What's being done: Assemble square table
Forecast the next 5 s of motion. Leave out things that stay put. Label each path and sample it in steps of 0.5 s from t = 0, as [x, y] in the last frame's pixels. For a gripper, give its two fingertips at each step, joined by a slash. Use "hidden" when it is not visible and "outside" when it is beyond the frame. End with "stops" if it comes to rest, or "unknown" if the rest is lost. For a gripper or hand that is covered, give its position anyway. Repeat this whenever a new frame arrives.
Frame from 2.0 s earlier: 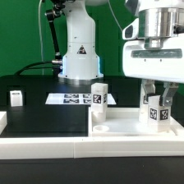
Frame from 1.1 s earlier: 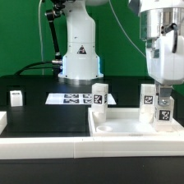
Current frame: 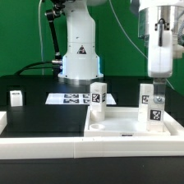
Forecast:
gripper: [161, 100]/[160, 102] [145, 84]/[157, 84] [142, 83]/[155, 84] [125, 81]/[148, 81] [97, 78]/[126, 78] [83, 77]/[116, 78] [69, 78]/[103, 79] [49, 82]/[82, 81] [37, 81]/[67, 80] [28, 84]/[55, 82] [22, 88]/[47, 85]

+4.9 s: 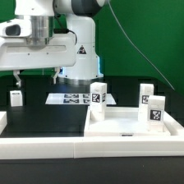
white tagged table leg: [16, 98] [16, 98] [16, 98] [16, 98] [16, 98] [16, 98] [16, 98] [16, 98] [17, 98] [17, 98] [20, 95]
gripper: [23, 87]/[48, 85] [23, 89]/[47, 85] [14, 88]/[39, 86] [2, 89]/[27, 88] [10, 95]/[34, 92] [3, 97]/[28, 94] [1, 99]/[25, 97] [2, 100]/[26, 98] [4, 100]/[27, 98] [10, 99]/[21, 98] [14, 96]/[24, 94]

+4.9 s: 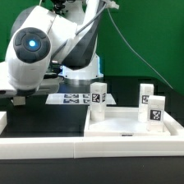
white tagged table leg: [19, 97] [28, 86] [35, 80] [40, 80] [44, 79] [46, 77] [49, 75] [63, 79] [76, 82] [90, 85] [92, 87]
gripper: [12, 99]/[22, 98] [25, 82]/[36, 80] [25, 84]/[36, 83] [37, 77]/[48, 77] [35, 77]/[47, 77] [35, 68]/[47, 69] [35, 69]/[48, 69] [42, 72]/[56, 73] [45, 75]/[59, 75] [76, 79]/[91, 78] [82, 81]/[97, 80]

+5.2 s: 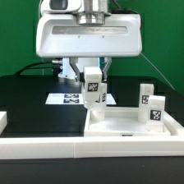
white tagged table leg: [98, 101] [98, 101] [98, 101] [98, 101] [98, 101] [98, 101] [98, 101] [98, 101] [98, 101] [99, 101] [93, 101]
white tagged table leg: [146, 103] [146, 103] [146, 103] [146, 103] [146, 103] [146, 103] [146, 103] [146, 103] [146, 103] [147, 102] [140, 101]
white tagged table leg: [92, 87] [91, 87] [97, 89] [93, 92] [92, 100] [102, 98] [101, 99] [94, 101] [100, 103] [101, 108] [101, 110]
gripper: [84, 82]/[99, 81] [83, 80]/[98, 81] [88, 81]/[103, 82] [77, 83]/[92, 84] [84, 94]/[100, 94] [94, 91]/[109, 91] [94, 92]/[109, 92] [85, 94]/[101, 94] [92, 96]/[107, 97] [93, 101]/[108, 101] [93, 103]/[108, 104]

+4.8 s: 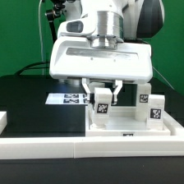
white square tabletop: [126, 122] [120, 122] stops
white tagged table leg: [96, 101] [88, 101] stops
white tagged table leg: [143, 102] [134, 101] stops
white tagged table leg: [101, 110] [100, 110] [97, 111] [95, 112] [96, 112] [98, 112] [99, 112] [99, 112] [99, 112] [98, 112] [96, 111]
gripper: [93, 103]/[108, 104] [92, 103]/[107, 105] [83, 103]/[115, 105] [82, 103]/[116, 106] [84, 96]/[118, 98] [89, 102]/[123, 101] [85, 107]/[117, 105] [85, 106]/[118, 104] [79, 101]/[114, 98] [83, 102]/[109, 100] [88, 101]/[103, 100]

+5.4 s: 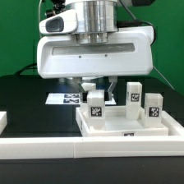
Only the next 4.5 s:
white square tabletop: [121, 121] [133, 124] [135, 125] stops
white tagged table leg: [153, 111] [164, 114] [166, 116] stops
white tagged table leg: [88, 101] [100, 103] stops
white tagged table leg: [134, 101] [147, 103] [148, 104] stops
white tagged table leg: [96, 111] [101, 112] [104, 112] [106, 113] stops
gripper: [88, 101]/[104, 101] [93, 100]/[107, 102] [98, 101]/[107, 103] [105, 101]/[108, 103] [108, 100]/[108, 103] [101, 100]/[115, 105] [94, 101]/[121, 103] [92, 103]/[125, 103] [88, 104]/[123, 102] [97, 104]/[113, 103]

